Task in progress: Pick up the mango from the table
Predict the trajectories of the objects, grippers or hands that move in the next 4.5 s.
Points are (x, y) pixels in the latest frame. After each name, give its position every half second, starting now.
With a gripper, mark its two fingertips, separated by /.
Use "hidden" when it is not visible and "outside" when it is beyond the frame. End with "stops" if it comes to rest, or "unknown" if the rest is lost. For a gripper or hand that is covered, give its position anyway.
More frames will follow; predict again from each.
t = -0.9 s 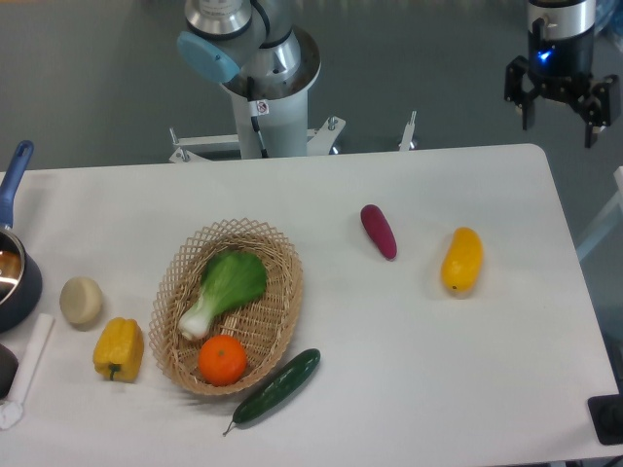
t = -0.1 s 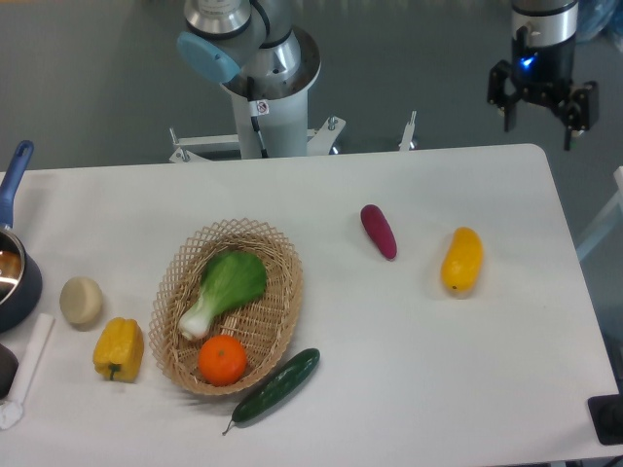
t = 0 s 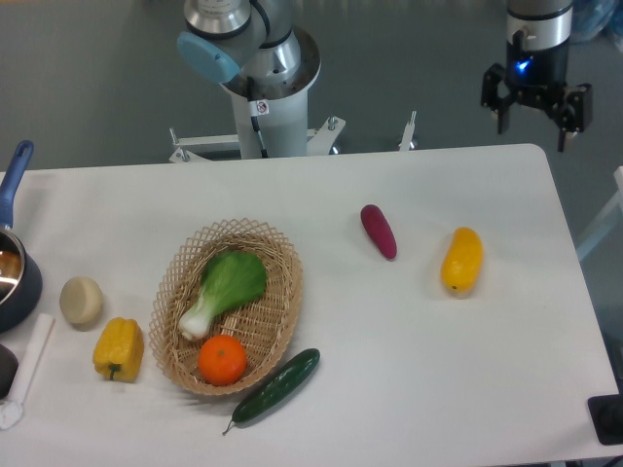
gripper: (559, 147)/(504, 131) (533, 155)/(474, 150) (499, 208)/(444, 200) (494, 234)/(444, 218) (484, 252)/(436, 236) (485, 261)/(437, 245) (483, 265)/(437, 248) (473, 263)/(466, 261) (488, 281)/(479, 279) (478, 247)/(467, 243)

